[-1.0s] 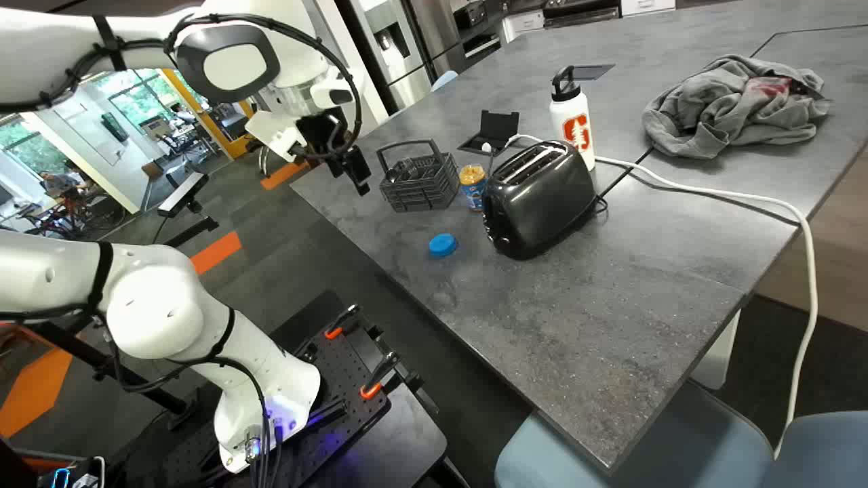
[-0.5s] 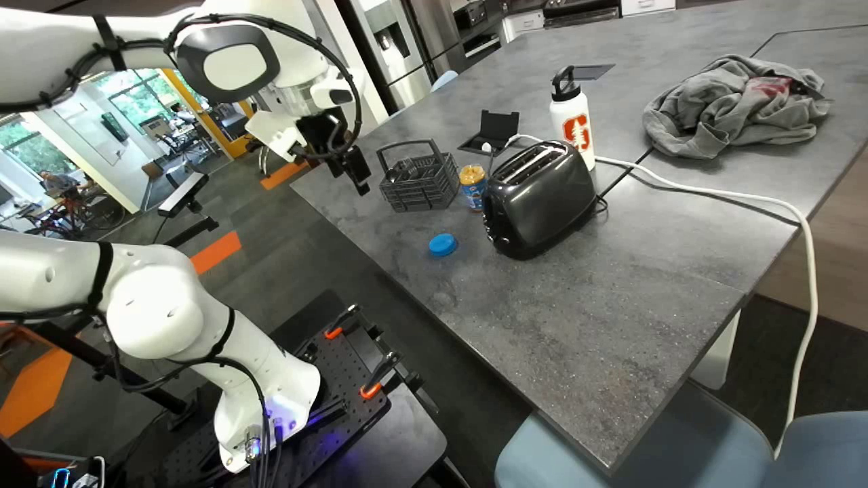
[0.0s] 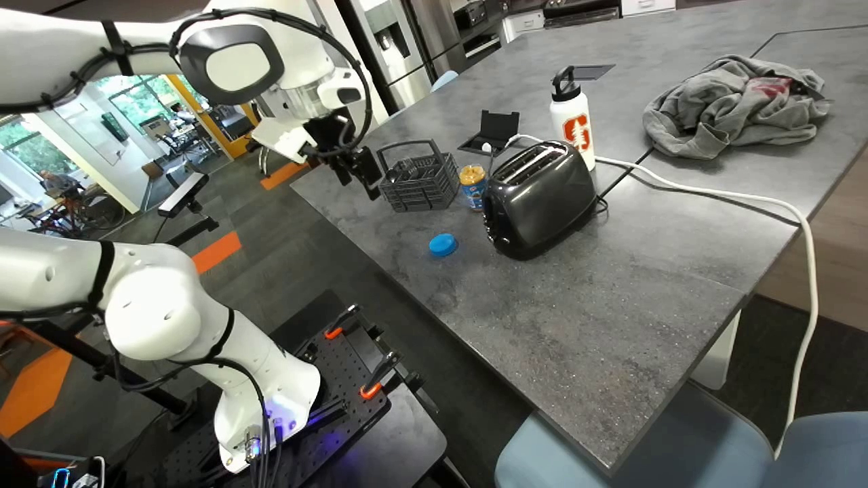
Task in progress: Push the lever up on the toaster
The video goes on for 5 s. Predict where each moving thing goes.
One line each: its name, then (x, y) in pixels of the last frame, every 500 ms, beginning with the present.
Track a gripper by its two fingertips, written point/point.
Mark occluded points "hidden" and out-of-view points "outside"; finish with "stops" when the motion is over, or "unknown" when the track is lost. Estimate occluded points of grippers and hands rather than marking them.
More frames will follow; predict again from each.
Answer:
gripper: (376, 195)/(349, 182) (438, 206)/(403, 200) (474, 234)/(454, 231) (482, 243)/(482, 243) (484, 243)/(484, 243) (492, 247)/(492, 247) (500, 252)/(500, 252) (502, 251)/(502, 251) stops

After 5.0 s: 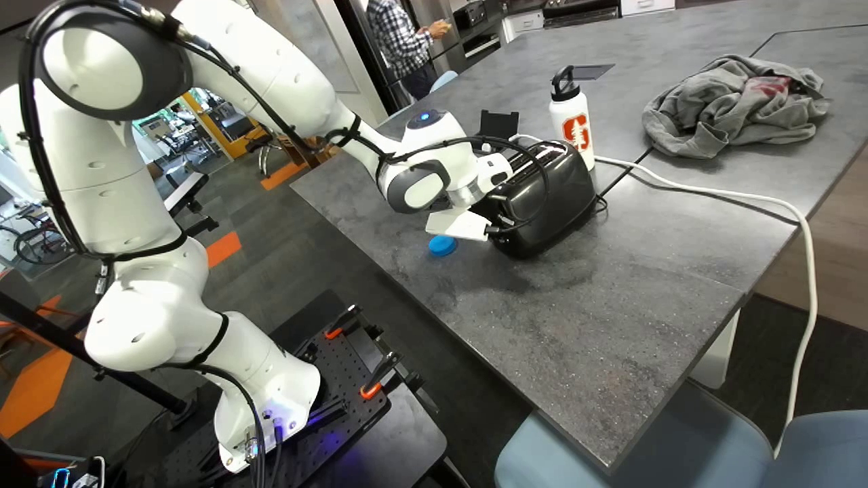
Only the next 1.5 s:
gripper: (504, 246)/(504, 246) (499, 243)/(498, 243) (477, 227)/(476, 227) (458, 202)/(458, 202)

